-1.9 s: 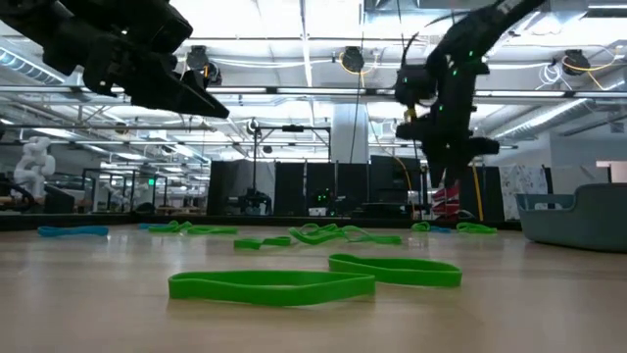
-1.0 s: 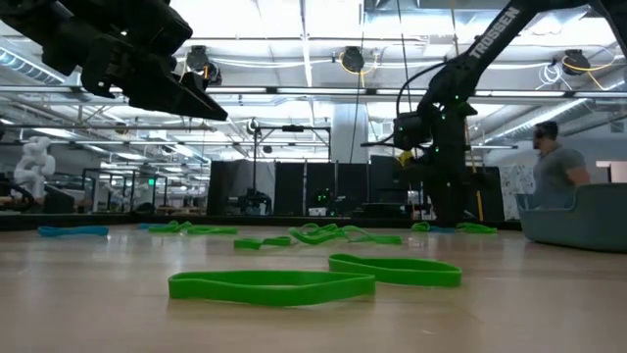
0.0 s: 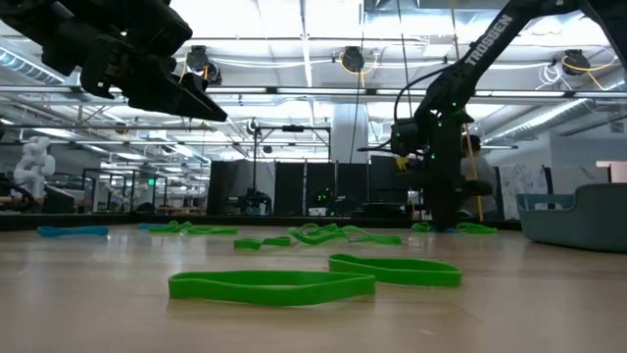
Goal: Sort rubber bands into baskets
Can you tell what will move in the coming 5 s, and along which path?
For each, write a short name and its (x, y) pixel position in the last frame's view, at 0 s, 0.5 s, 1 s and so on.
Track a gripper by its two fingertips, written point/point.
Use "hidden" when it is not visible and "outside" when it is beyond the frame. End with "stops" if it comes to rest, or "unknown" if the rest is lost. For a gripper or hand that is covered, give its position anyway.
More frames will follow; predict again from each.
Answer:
blue rubber band: (445, 229) (457, 201) (486, 183) (539, 179) hidden hidden hidden hidden hidden hidden hidden
blue rubber band: (73, 231) (73, 231) (73, 231) (73, 231) (73, 231) (73, 231) (73, 231) (73, 231) (59, 232) (87, 206) (148, 161)
robot's left gripper: (224, 117)/(208, 114) (224, 117)/(208, 114) (224, 117)/(208, 114) (221, 115)/(203, 110) (220, 115)/(203, 110) (215, 120)/(198, 111) (170, 170)/(163, 158) (98, 210)/(101, 209) (99, 231)/(101, 233) (95, 239)/(95, 241) (156, 190)/(155, 190)
robot's right gripper: (443, 234)/(445, 234) (450, 209)/(450, 209) (491, 164)/(491, 164) (546, 153)/(546, 153) (602, 183)/(602, 183) (586, 173)/(591, 170) (404, 119)/(407, 126) (300, 57)/(298, 64) (298, 89)/(297, 94) (298, 90)/(298, 95) (288, 88)/(288, 94)

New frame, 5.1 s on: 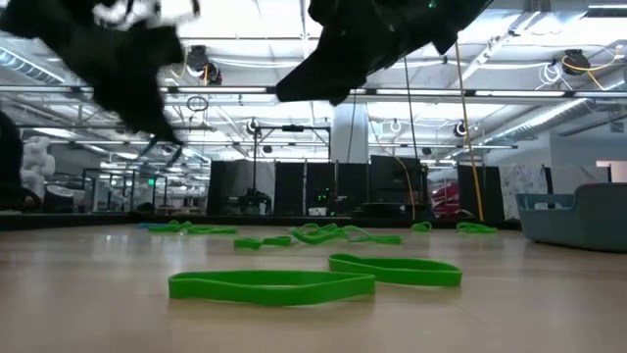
blue rubber band: (160, 152) (181, 111) (202, 69) (210, 63) (213, 83) (343, 120) (522, 146) (584, 176) hidden hidden hidden
robot's left gripper: (183, 151)/(183, 151) (226, 39)/(226, 38) (229, 31)/(229, 31) (232, 31)/(231, 28) (228, 57)/(225, 41) (199, 114)/(193, 104) (181, 153)/(181, 157) (175, 164)/(177, 168) (159, 177)/(167, 181) (155, 208)/(162, 215) (152, 226)/(159, 232)
robot's right gripper: (279, 89)/(279, 95) (227, 73)/(229, 84) (213, 36)/(218, 59) (218, 58)/(221, 64) (223, 75)/(223, 75) (328, 108)/(328, 108) (515, 142)/(515, 142) (599, 192)/(599, 192) (594, 192)/(591, 187) (572, 157)/(567, 156) (551, 139)/(549, 141)

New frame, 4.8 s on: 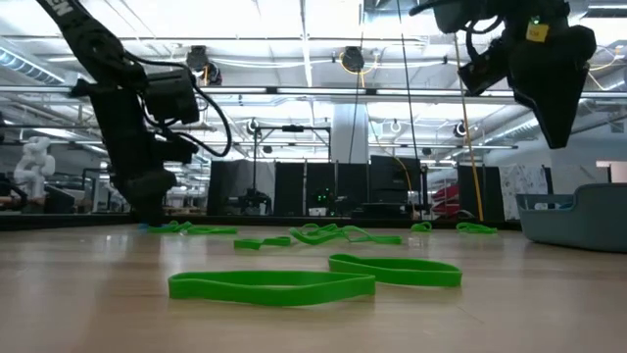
blue rubber band: (157, 227) (157, 227) (180, 162) (198, 99) (192, 56) (188, 66) (197, 75) (199, 77) (215, 74) (331, 58) (572, 151)
robot's left gripper: (149, 221)/(157, 229) (154, 231)/(156, 232) (170, 194)/(170, 194) (195, 71)/(195, 70) (184, 31)/(184, 31) (195, 28)/(195, 28) (189, 43)/(189, 43) (193, 46)/(193, 46) (198, 52)/(197, 50) (193, 97)/(181, 80) (182, 170)/(179, 170)
robot's right gripper: (562, 148)/(558, 149) (518, 106)/(519, 115) (407, 51)/(406, 66) outside/(268, 8) (215, 39)/(222, 44) (213, 38)/(216, 41) (221, 51)/(221, 50) (206, 52)/(210, 45) (208, 54)/(209, 52) (309, 66)/(309, 66) (546, 156)/(546, 156)

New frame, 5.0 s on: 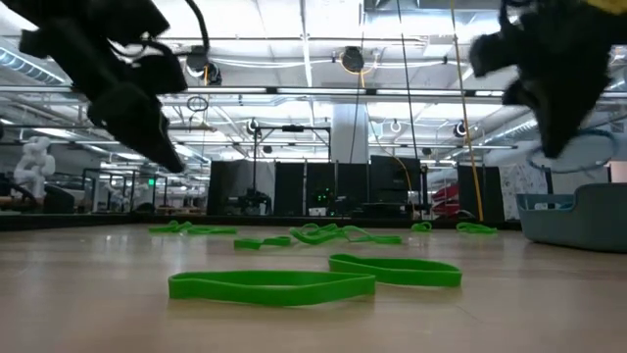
green rubber band: (316, 236) (316, 236) (316, 236) (316, 236) (316, 236) (313, 235) (297, 161) (250, 114) (202, 67) (165, 29) hidden
green rubber band: (263, 242) (263, 242) (263, 242) (263, 242) (270, 238) (297, 238) (288, 243) stops
robot's left gripper: (182, 170)/(179, 170) (200, 194)/(197, 193) (241, 189)/(228, 187) (287, 193)/(272, 198) (307, 222)/(293, 236) (296, 236)/(292, 239) (298, 150)/(298, 150) (285, 85)/(285, 85) (289, 86)/(289, 86) (105, 25)/(105, 25) outside
robot's right gripper: (546, 156)/(546, 156) (611, 191)/(609, 191) outside (612, 158)/(603, 160) (577, 156)/(569, 161) (555, 154)/(549, 160) (402, 79)/(399, 98) (309, 80)/(303, 79) (303, 88)/(298, 86) (313, 110)/(311, 112) (313, 110)/(312, 113)

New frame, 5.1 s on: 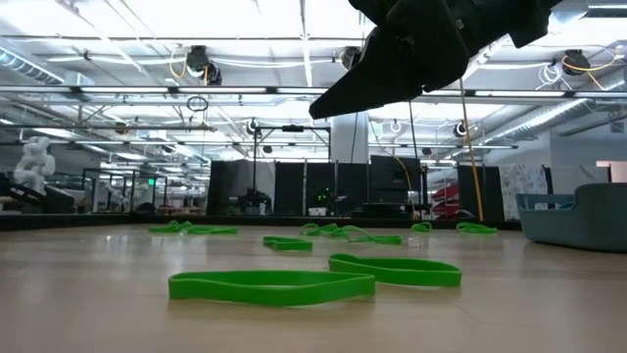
green rubber band: (171, 227) (171, 227) (171, 227) (171, 227) (171, 227) (171, 227) (162, 218) (157, 212) hidden hidden hidden
robot's left gripper: outside outside outside (172, 165)/(169, 165) (189, 195)/(187, 197) (178, 222)/(176, 223) (172, 230)/(172, 230) (158, 174)/(158, 174) outside outside outside
robot's right gripper: (313, 110)/(312, 113) (315, 112)/(313, 114) (314, 112)/(313, 114) (313, 118)/(313, 119) (316, 151)/(316, 150) (309, 171)/(309, 171) stops

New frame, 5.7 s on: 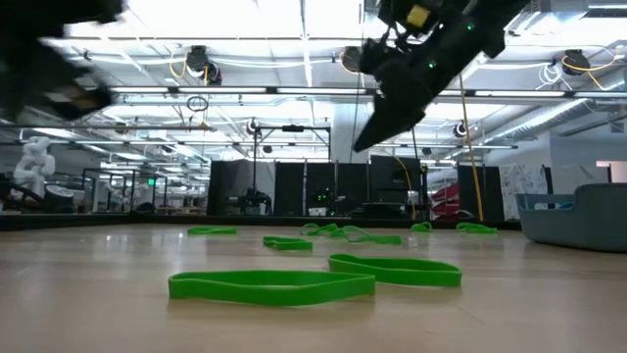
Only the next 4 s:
green rubber band: (473, 227) (473, 227) (473, 227) (473, 227) (467, 219) (416, 166) (373, 92) (356, 33) (353, 26)
robot's left gripper: (2, 126)/outside (207, 152)/(194, 149) (224, 139)/(212, 132) (223, 139)/(211, 131) (221, 136)/(208, 128) (262, 65)/(250, 55) (295, 59)/(290, 51) (326, 52)/(320, 32) (348, 47)/(344, 23)
robot's right gripper: (351, 150)/(351, 150) (433, 191)/(434, 191) (447, 210)/(457, 208) (460, 236)/(468, 230) (465, 224)/(465, 224) (403, 165)/(403, 165) (350, 71)/(350, 71) (346, 2)/(346, 2) outside

